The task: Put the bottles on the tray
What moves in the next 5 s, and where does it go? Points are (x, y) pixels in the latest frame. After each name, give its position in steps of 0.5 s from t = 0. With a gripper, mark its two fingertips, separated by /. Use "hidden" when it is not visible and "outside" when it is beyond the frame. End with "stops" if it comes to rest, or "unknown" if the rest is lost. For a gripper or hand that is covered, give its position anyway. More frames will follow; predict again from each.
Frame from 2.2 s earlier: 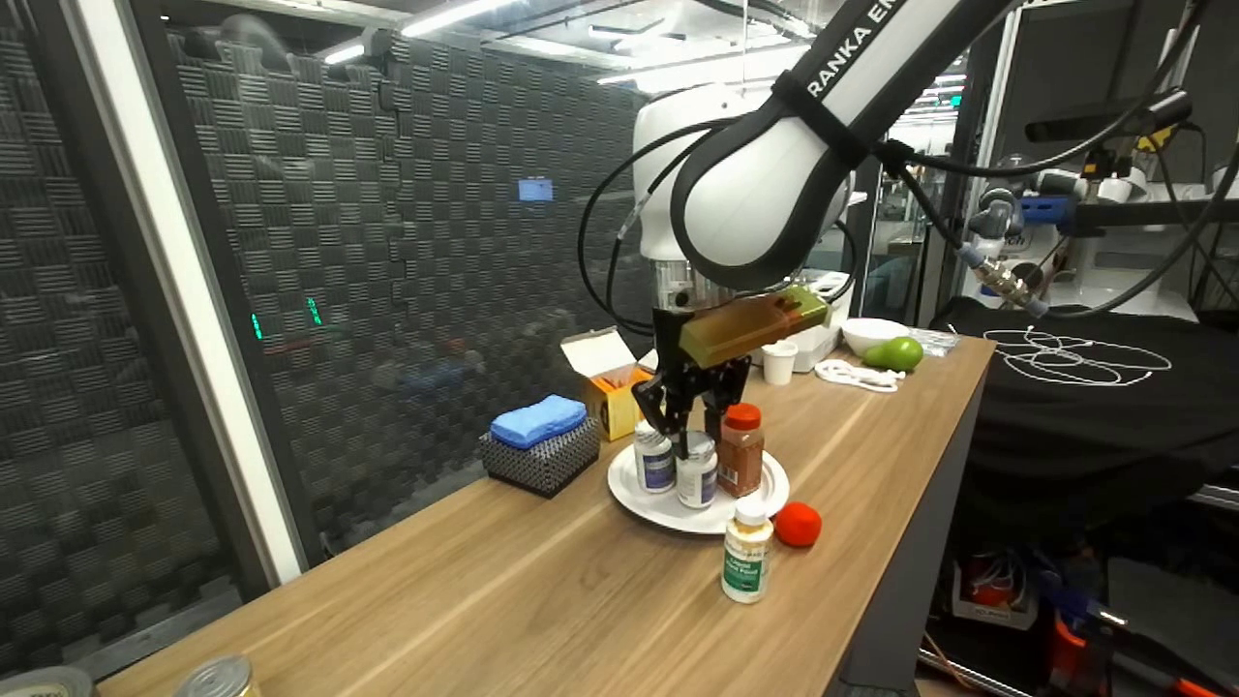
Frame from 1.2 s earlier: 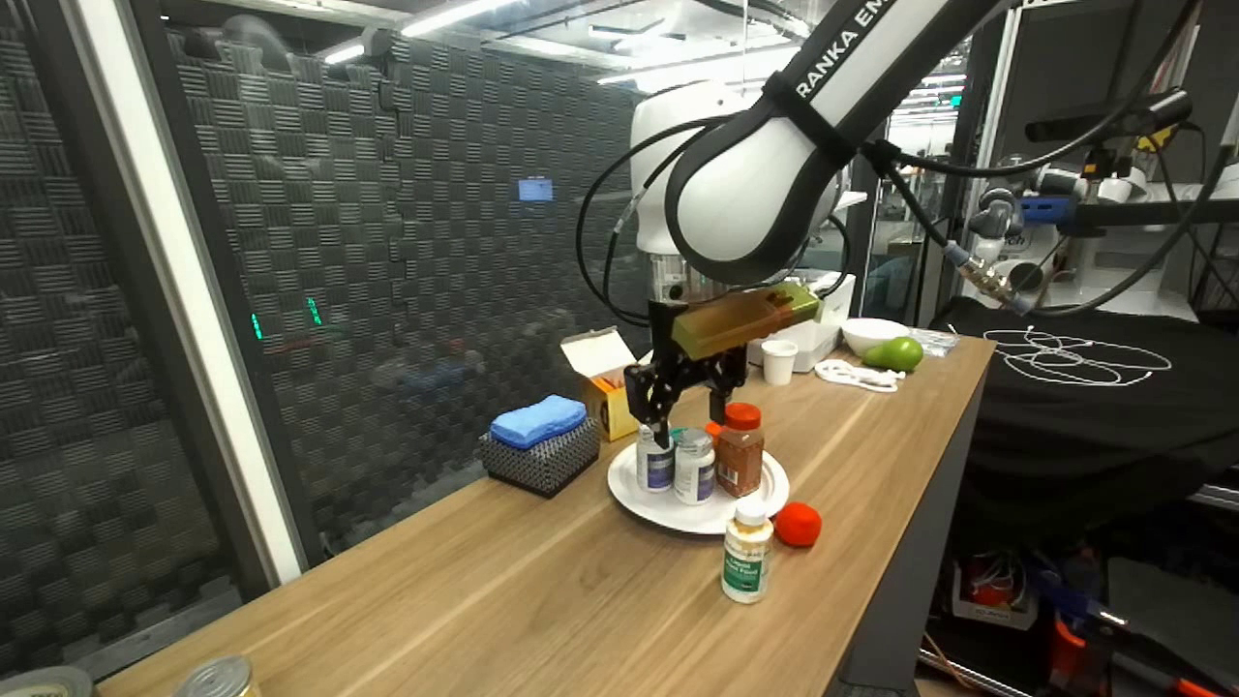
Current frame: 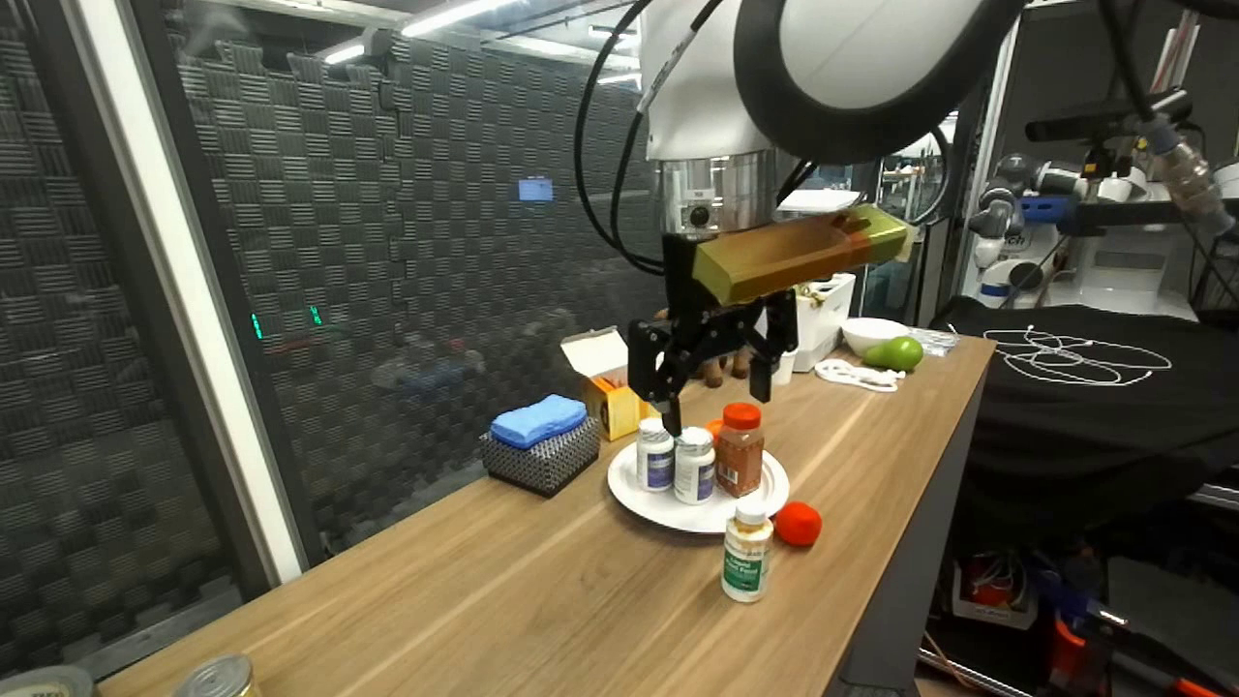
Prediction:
bottle with green label: (745, 552) (745, 552) (745, 552) (745, 552) (738, 542) (725, 524) (687, 457) (682, 470) (685, 476) (678, 480) (672, 476)
gripper: (756, 397)/(676, 429) (781, 447)/(701, 477) (788, 482)/(711, 507) (791, 503)/(720, 528) (765, 516)/(739, 527) (747, 496)/(723, 505) (705, 427)/(681, 434) (698, 441)/(675, 447) (700, 450)/(677, 457) (691, 454)/(669, 461) (692, 445)/(649, 457)

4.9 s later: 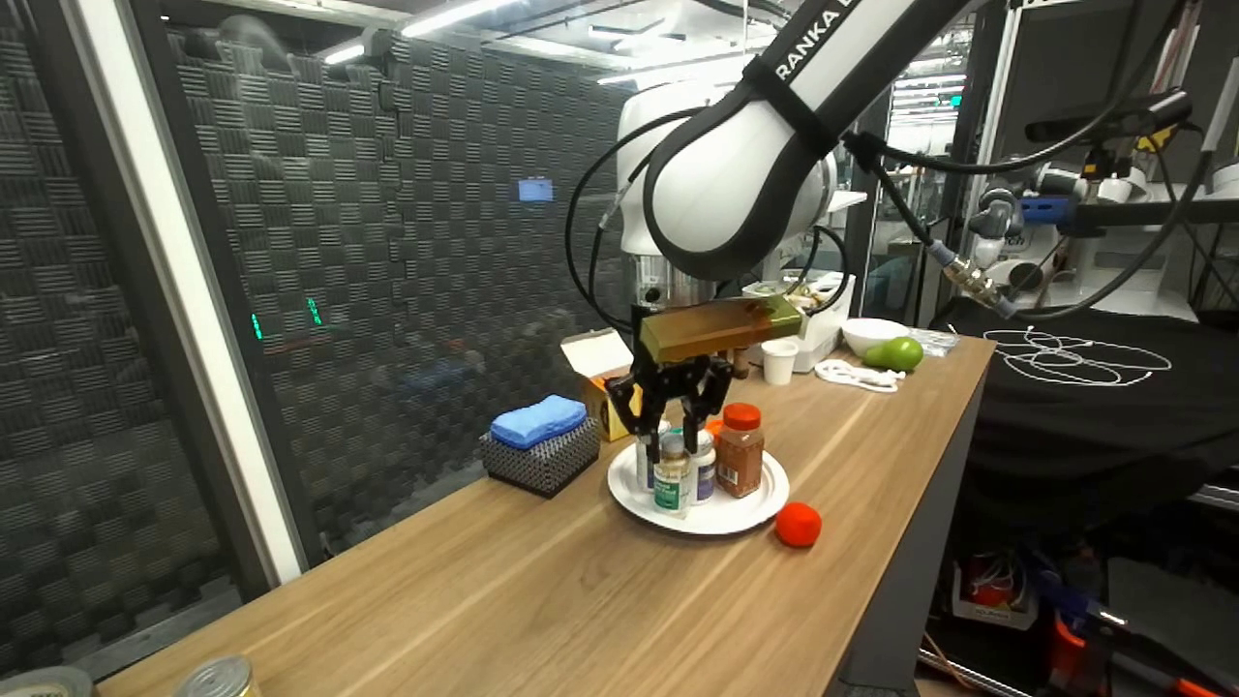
red toy tomato: (796, 525) (796, 525) (796, 525) (796, 525) (796, 525) (796, 525) (796, 525) (788, 520) (781, 515) (762, 501) (729, 491)
gripper: (689, 450)/(656, 459) (694, 422)/(624, 439) (730, 406)/(656, 427) (834, 431)/(763, 456) (838, 463)/(775, 491) (842, 493)/(781, 519) (840, 516)/(786, 543) (826, 532)/(795, 547) (815, 529)/(783, 544) (790, 510)/(757, 524) (764, 497)/(728, 511)

